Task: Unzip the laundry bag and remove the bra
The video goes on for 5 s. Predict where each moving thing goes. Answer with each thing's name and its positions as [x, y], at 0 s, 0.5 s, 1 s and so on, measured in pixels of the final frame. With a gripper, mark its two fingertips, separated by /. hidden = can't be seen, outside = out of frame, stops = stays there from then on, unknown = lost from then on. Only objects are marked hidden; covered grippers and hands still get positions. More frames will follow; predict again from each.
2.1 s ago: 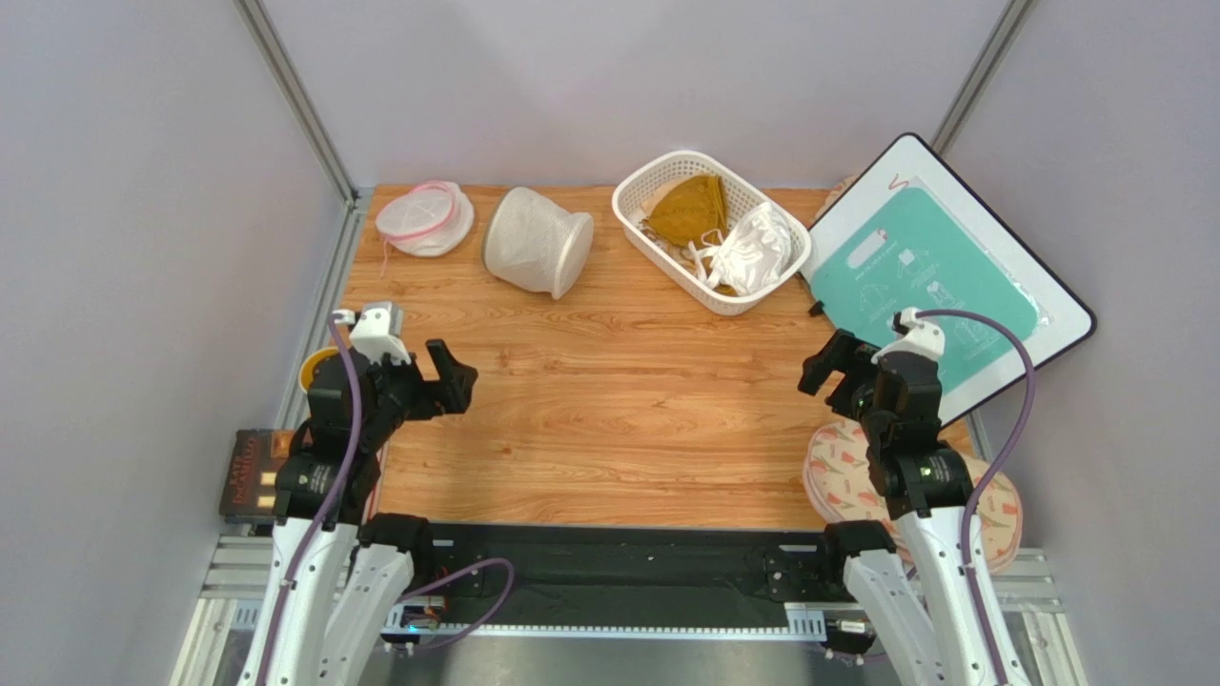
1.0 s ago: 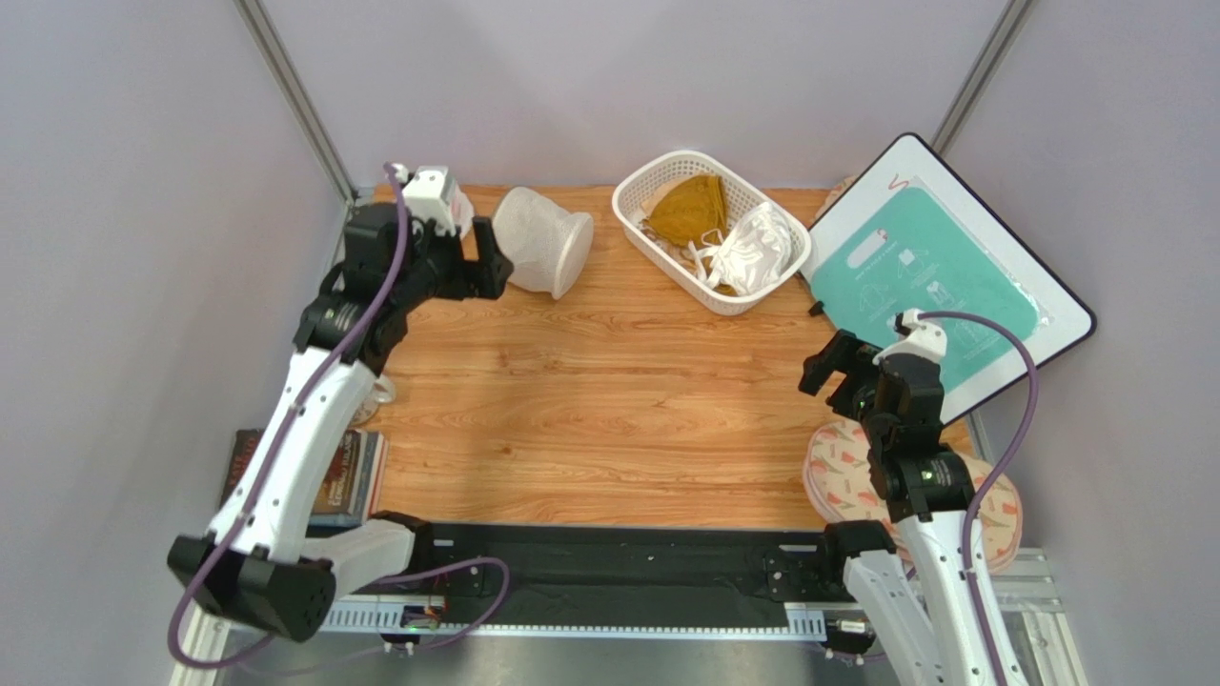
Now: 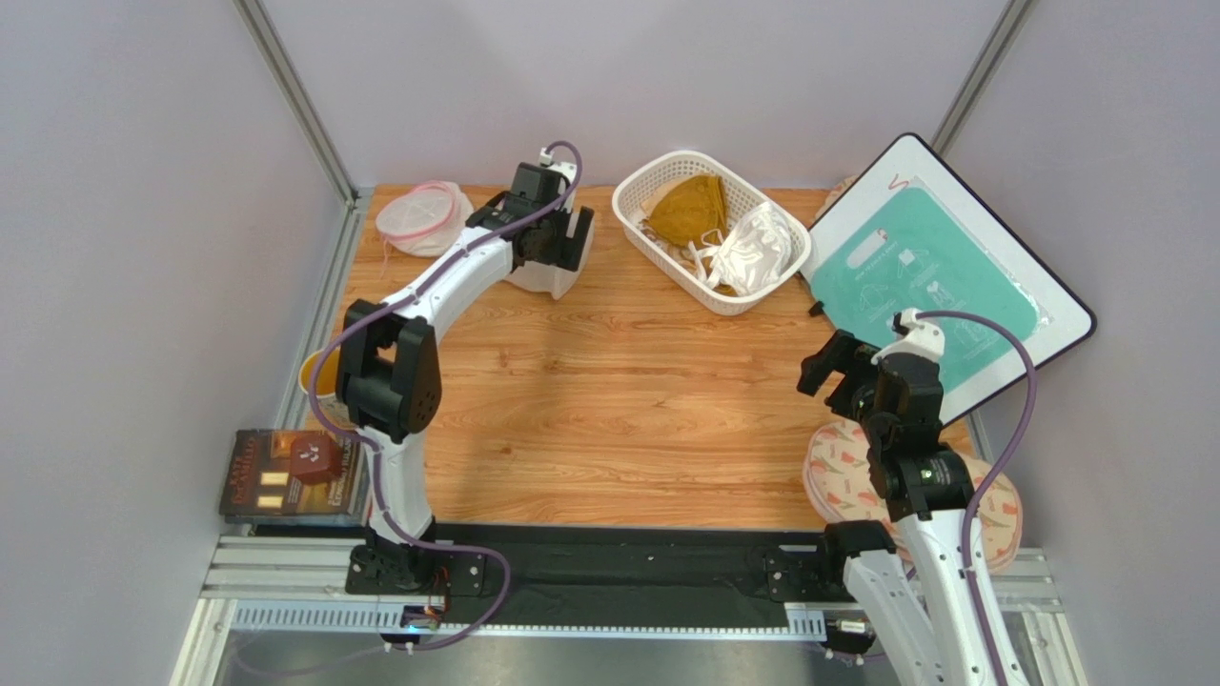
white mesh laundry bag: [538, 242] [543, 246] [575, 341] [581, 402] [574, 412] [574, 412] [575, 412] [587, 420] [619, 458] [627, 470] [627, 464]
robot's left gripper: [531, 245]/[574, 258] [553, 258]/[553, 258] [582, 358]/[582, 358] [583, 431]/[627, 469] [503, 336]/[562, 355] [524, 334]/[576, 352] [549, 353]/[567, 359] [568, 366]/[568, 366] [606, 405]/[606, 405] [617, 415]/[617, 415] [623, 421]/[623, 421]
robot's right gripper: [806, 362]/[859, 383] [805, 362]/[858, 383] [798, 363]/[850, 382] [785, 367]/[836, 384] [782, 368]/[832, 384] [780, 368]/[830, 384] [778, 369]/[827, 384] [768, 367]/[815, 380] [702, 355]/[737, 357] [640, 395]/[671, 394] [624, 408]/[659, 411]

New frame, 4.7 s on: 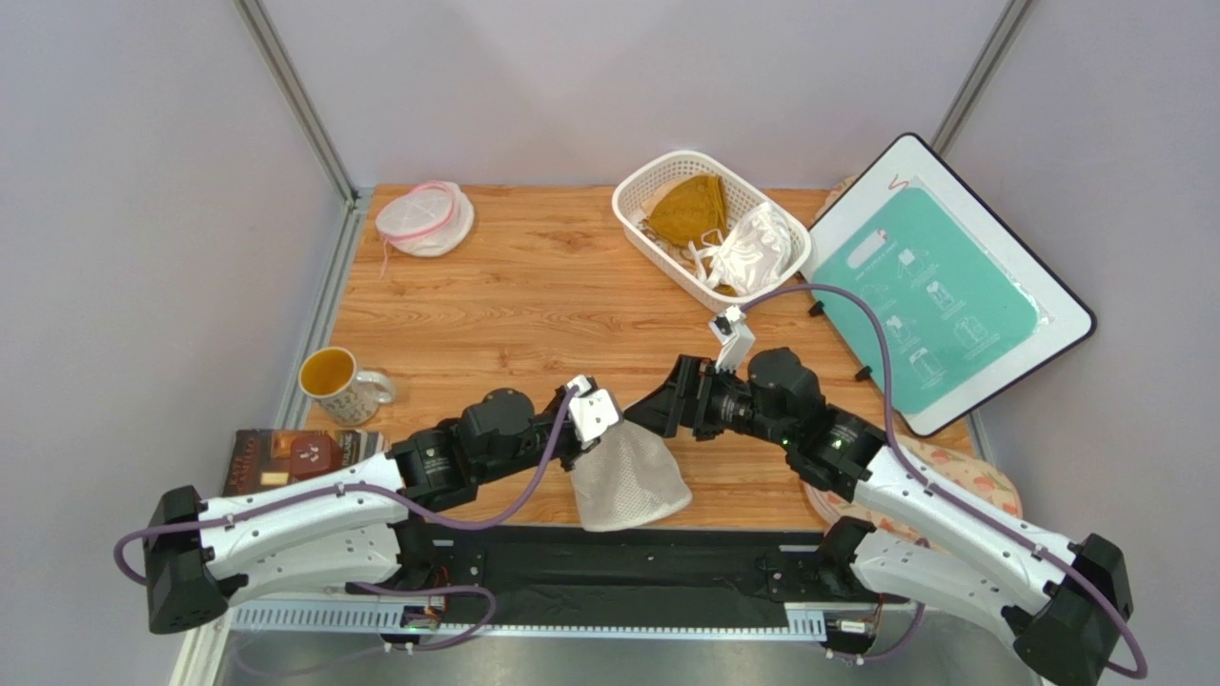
white mesh laundry bag: [627, 475] [627, 454] [632, 433] [639, 433] [639, 460] [625, 460] [591, 432] [577, 417] [577, 422] [579, 432] [596, 453]
robot's left gripper: [619, 417]/[619, 417] [628, 425]/[628, 425] [606, 370]/[644, 422] [555, 368]/[595, 394] [585, 391]/[612, 420] [617, 428]/[617, 428] [562, 386]/[562, 386] [545, 381]/[545, 381] [549, 386]/[549, 386] [548, 392]/[548, 392] [507, 400]/[552, 387]
robot's right gripper: [626, 411]/[659, 411] [626, 402]/[660, 409] [646, 395]/[647, 395] [646, 406]/[646, 405] [650, 435]/[650, 434] [642, 427]/[642, 423] [659, 368]/[700, 351] [587, 430]/[623, 392] [557, 455]/[586, 411] [561, 447]/[568, 434] [605, 442]/[606, 441]

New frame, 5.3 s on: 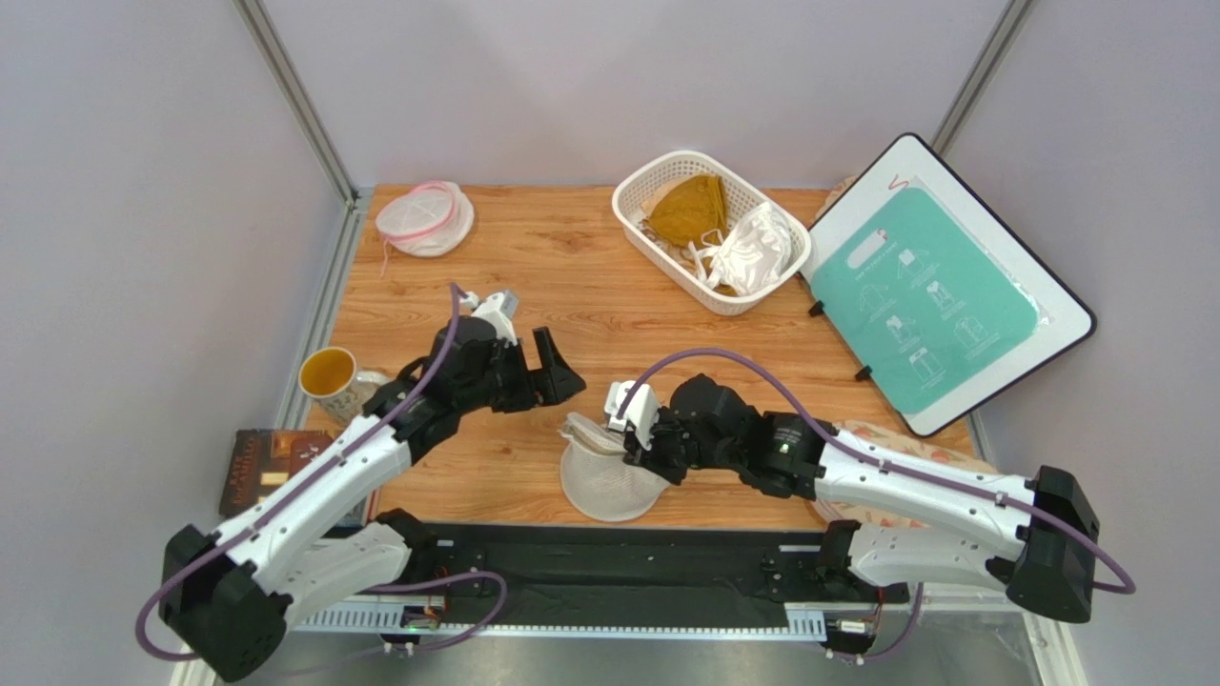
white mesh laundry bag: [614, 471] [616, 473] [618, 471] [620, 466] [622, 477] [616, 476] [599, 442] [576, 427] stops
robot's left gripper: [540, 391]/[583, 384] [575, 415]/[607, 411] [561, 429]/[596, 426] [549, 418]/[581, 431] [571, 402]/[591, 436] [589, 432]/[589, 432] [562, 419]/[562, 419] [555, 409]/[555, 409] [566, 417]/[566, 417] stops
robot's right gripper: [627, 456]/[627, 455] [632, 454]/[633, 453] [636, 446]/[636, 445] [642, 434]/[642, 433] [646, 440]/[646, 439] [649, 445]/[649, 444] [637, 411]/[665, 384] [582, 416]/[614, 401] [565, 394]/[594, 386] [570, 399]/[592, 394] [571, 403]/[591, 399]

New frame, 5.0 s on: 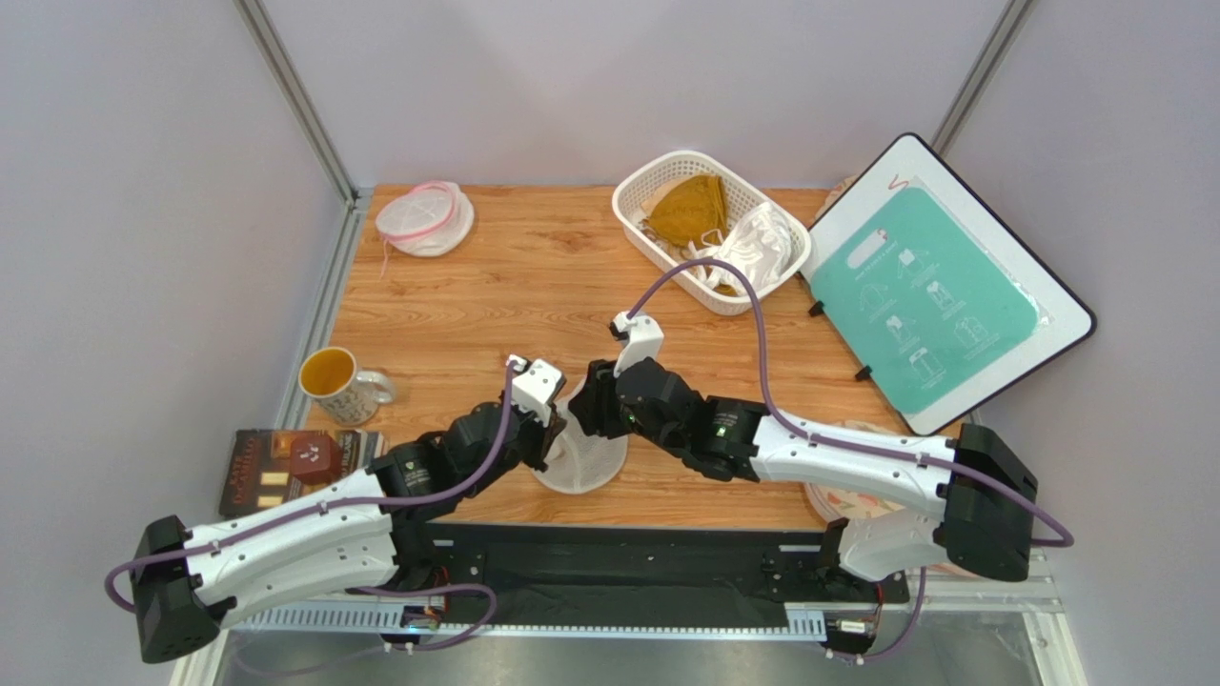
white mesh laundry bag: [579, 434] [579, 434] [580, 437] [582, 444] [583, 450] [584, 451] [585, 452] [583, 453] [589, 452] [597, 451] [600, 454]
robot's left gripper: [564, 420]/[564, 420] [562, 419]/[562, 419] [567, 424]/[567, 424] [570, 431]/[570, 431] [571, 436]/[571, 436] [572, 438]/[572, 438] [572, 438]/[572, 438] [572, 438]/[572, 438] [566, 435]/[566, 435] [565, 408]/[596, 441] [608, 396]/[638, 428]
robot's right gripper: [572, 404]/[591, 399] [586, 410]/[605, 406] [572, 418]/[594, 404] [581, 418]/[606, 393] [589, 433]/[606, 408] [590, 431]/[606, 406] [591, 427]/[601, 410] [595, 420]/[595, 419] [622, 394]/[622, 394] [633, 405]/[633, 405] [639, 411]/[639, 411]

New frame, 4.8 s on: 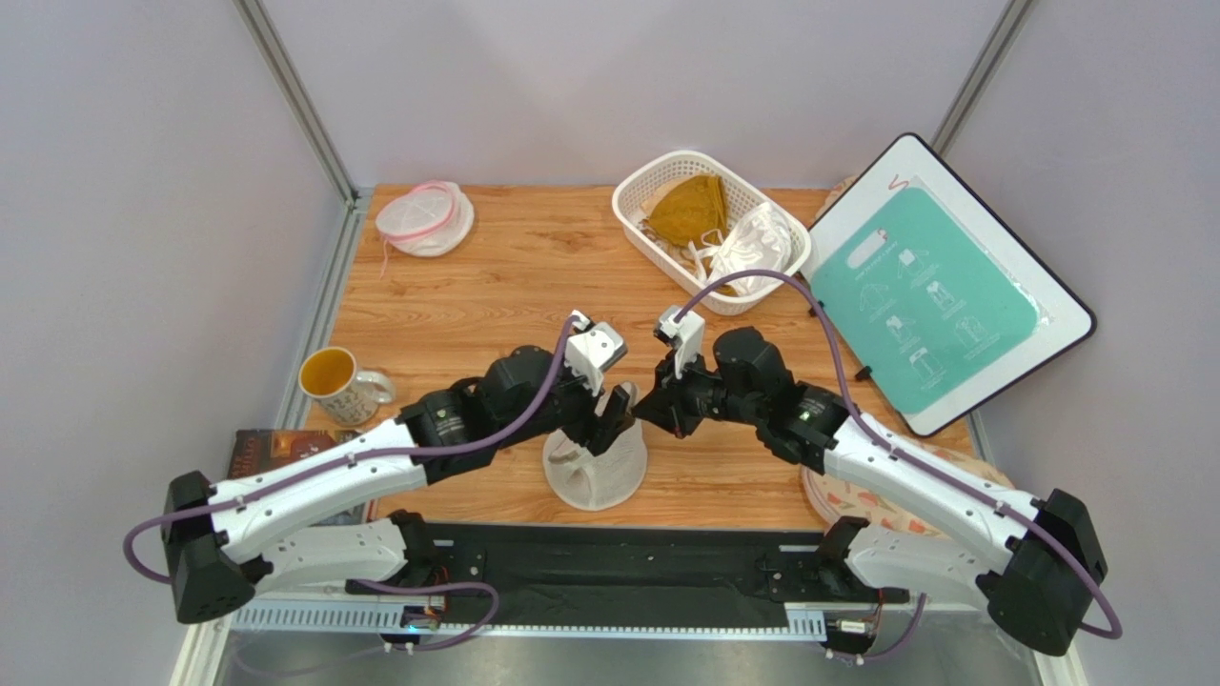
white mesh laundry bag: [597, 454] [603, 456] [601, 461] [599, 467] [602, 465] [602, 469] [603, 470] stops
robot's left gripper: [603, 387]/[634, 419] [618, 411]/[628, 421] [609, 425]/[609, 425] [589, 428]/[589, 428] [593, 393]/[623, 430] [619, 400]/[647, 435] [624, 428]/[633, 438] [619, 438]/[619, 438] [593, 440]/[593, 440] [581, 415]/[611, 452] [621, 404]/[650, 438]

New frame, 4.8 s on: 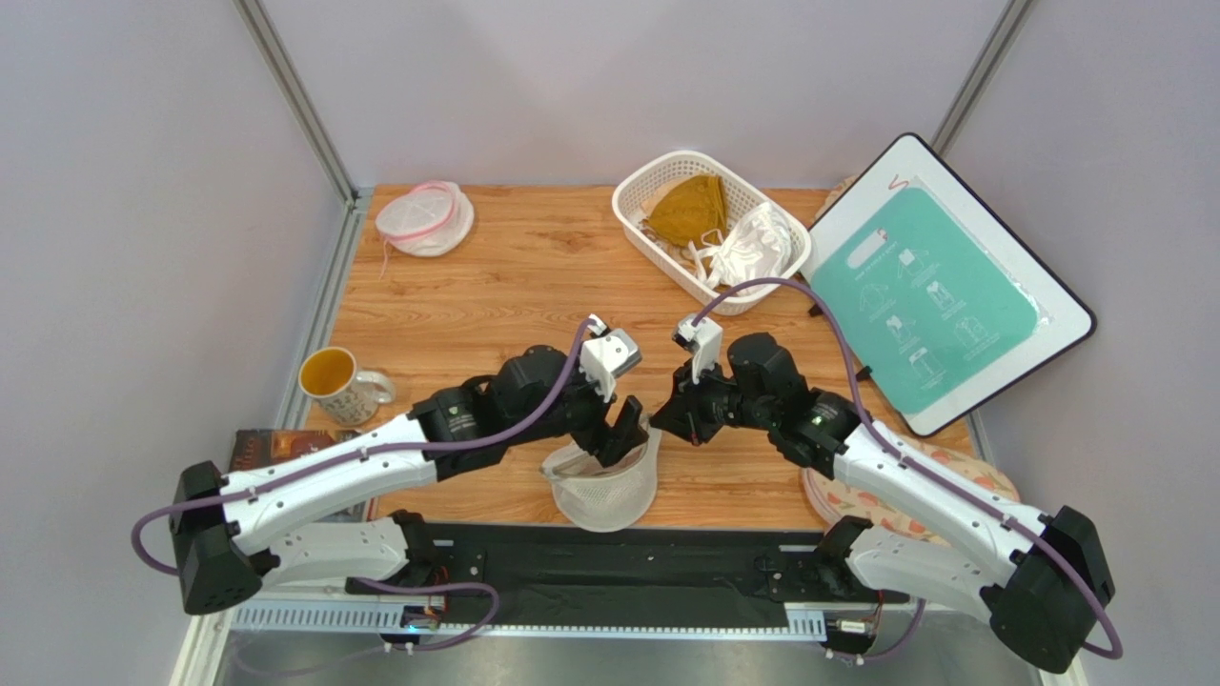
robot's left gripper: [617, 400]/[647, 436] [636, 425]/[637, 426] [627, 421]/[627, 421] [605, 424]/[605, 424] [617, 388]/[645, 428] [639, 396]/[664, 435] [651, 425]/[651, 425] [632, 424]/[632, 424] [620, 419]/[620, 419] [605, 396]/[628, 433] [637, 387]/[664, 434]

